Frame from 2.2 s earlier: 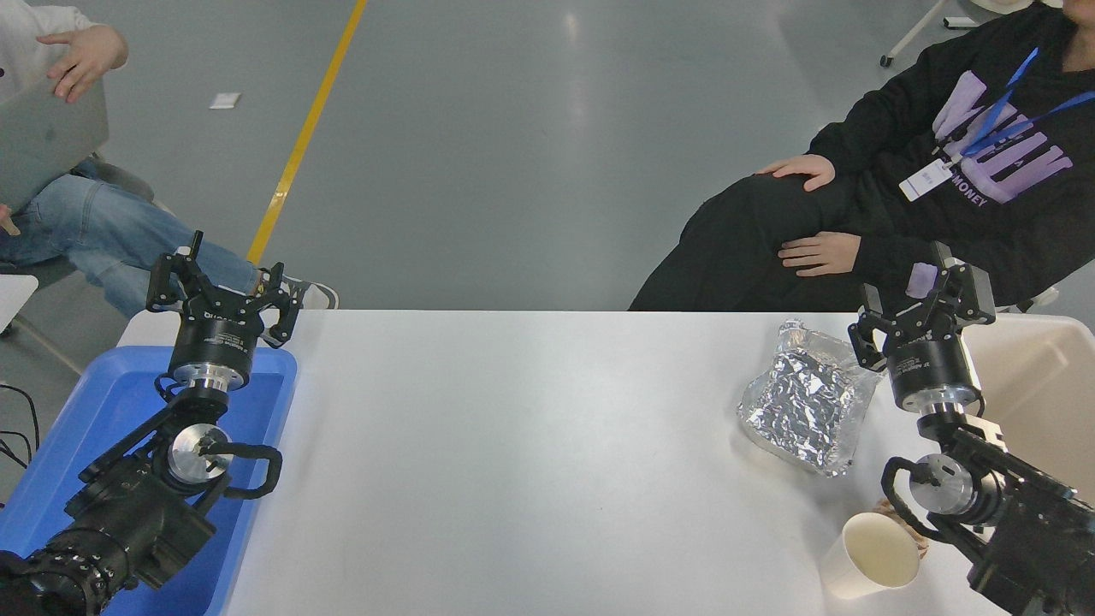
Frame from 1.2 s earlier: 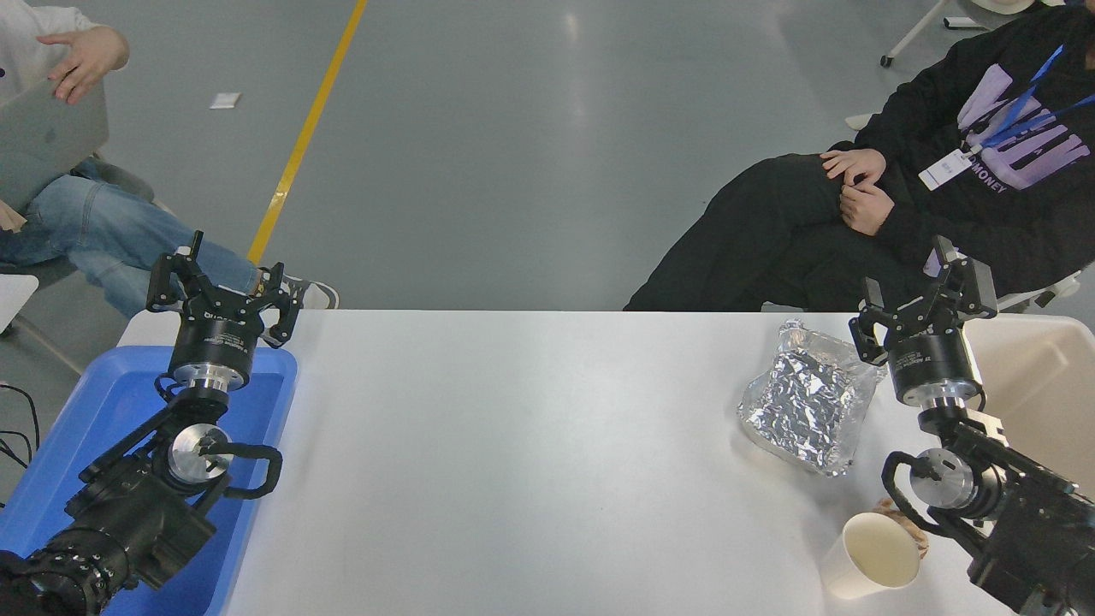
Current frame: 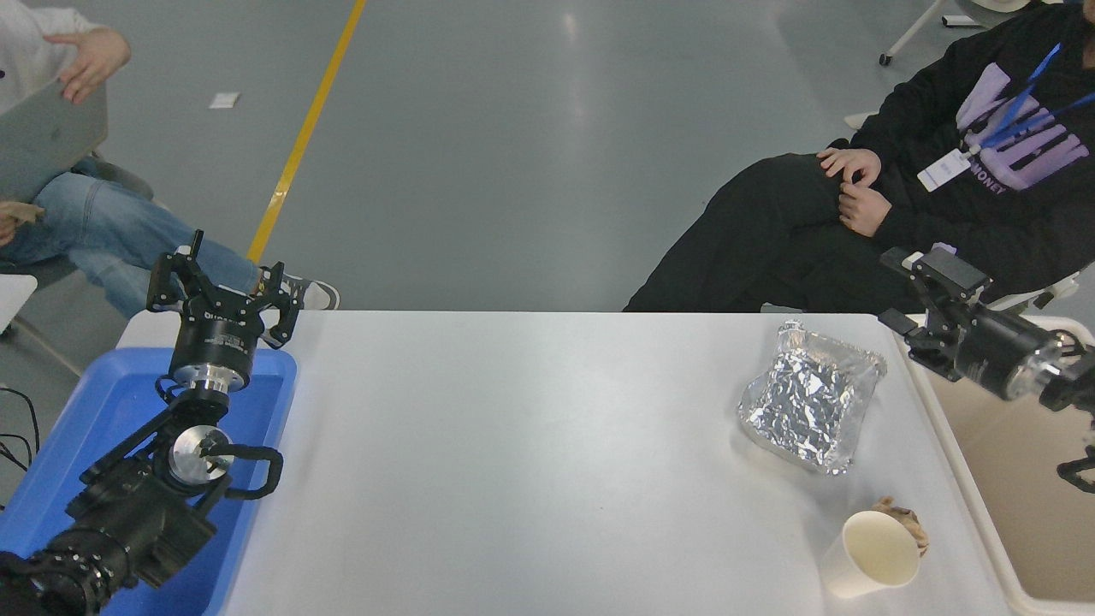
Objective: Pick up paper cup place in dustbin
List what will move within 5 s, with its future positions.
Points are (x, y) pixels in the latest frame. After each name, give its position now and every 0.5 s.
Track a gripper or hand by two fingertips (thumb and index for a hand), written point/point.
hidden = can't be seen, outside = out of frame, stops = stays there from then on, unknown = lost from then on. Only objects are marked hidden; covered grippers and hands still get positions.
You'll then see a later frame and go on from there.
white paper cup: (869, 556) (869, 556) (869, 556) (869, 556) (869, 556) (869, 556) (869, 556) (869, 556) (867, 551) (882, 530) (912, 436)
left hand of person in white: (24, 205)/(43, 214) (3, 139)/(15, 159) (0, 152)/(9, 168) outside (5, 109)/(17, 131) (10, 127)/(26, 168) outside outside outside outside outside
right hand of person in white: (44, 38)/(60, 79) (24, 44)/(44, 89) (22, 44)/(43, 94) (19, 43)/(46, 94) (24, 43)/(53, 92) (23, 43)/(54, 92) (29, 40)/(56, 92) (75, 37)/(66, 81) (78, 59)/(60, 90) (75, 82)/(59, 108) (79, 88)/(61, 114)
right hand of person in black: (859, 185)/(838, 195) (859, 185)/(838, 195) (859, 183)/(840, 193) (859, 183)/(840, 193) (859, 184)/(840, 194) (859, 184)/(840, 195) (859, 184)/(840, 195) (859, 183)/(840, 193) (925, 117)/(903, 129) (1025, 45)/(1028, 41) (1067, 22)/(1088, 6)
robot's right gripper: (877, 263)/(881, 317) (831, 328)/(874, 372) (861, 378)/(954, 389) (877, 354)/(982, 355) (901, 392)/(1009, 397) (925, 508)/(1019, 524) (903, 529)/(986, 547) (887, 551)/(924, 559) (901, 559)/(901, 559) (909, 554)/(909, 554) (960, 477)/(960, 477)

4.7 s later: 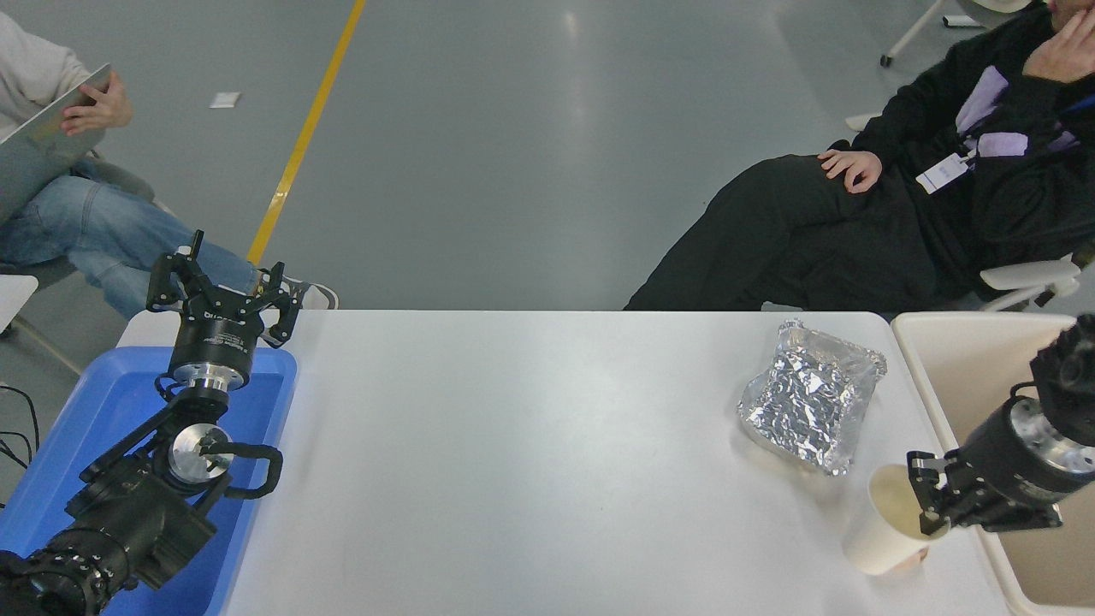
white paper cup: (893, 518) (925, 380) (939, 318) (965, 308) (1060, 350) hidden (1088, 419) (1042, 468) hidden hidden hidden
left hand of person in white: outside outside (3, 142)/(13, 150) (2, 142)/(12, 149) (6, 141)/(20, 146) (15, 134)/(34, 139) (18, 129)/(39, 133) (20, 116)/(42, 118) (17, 114)/(37, 119) outside outside
left hand of person in black: (854, 190)/(826, 176) (854, 190)/(826, 176) (854, 190)/(826, 176) (854, 191)/(826, 176) (851, 190)/(824, 175) (853, 190)/(826, 176) (854, 190)/(828, 176) (854, 190)/(828, 176) (858, 187)/(831, 178) (949, 60)/(962, 72) (968, 14)/(985, 8)
right hand of person in black: (1064, 24)/(1085, 10) (1069, 21)/(1090, 4) (1066, 21)/(1085, 3) (1047, 26)/(1058, 3) (1038, 30)/(1043, 5) outside (1033, 21)/(1045, 0) (1055, 11)/(1068, 0) (1071, 39)/(1088, 13) (975, 65)/(995, 42) (1012, 40)/(1022, 18)
robot's right gripper: (928, 538)/(928, 538) (970, 410)/(970, 410) (987, 328)/(987, 328) (1020, 321)/(1020, 321) outside outside outside (1093, 423)/outside (1081, 403)/outside (1028, 373)/outside (922, 328)/(1012, 366)

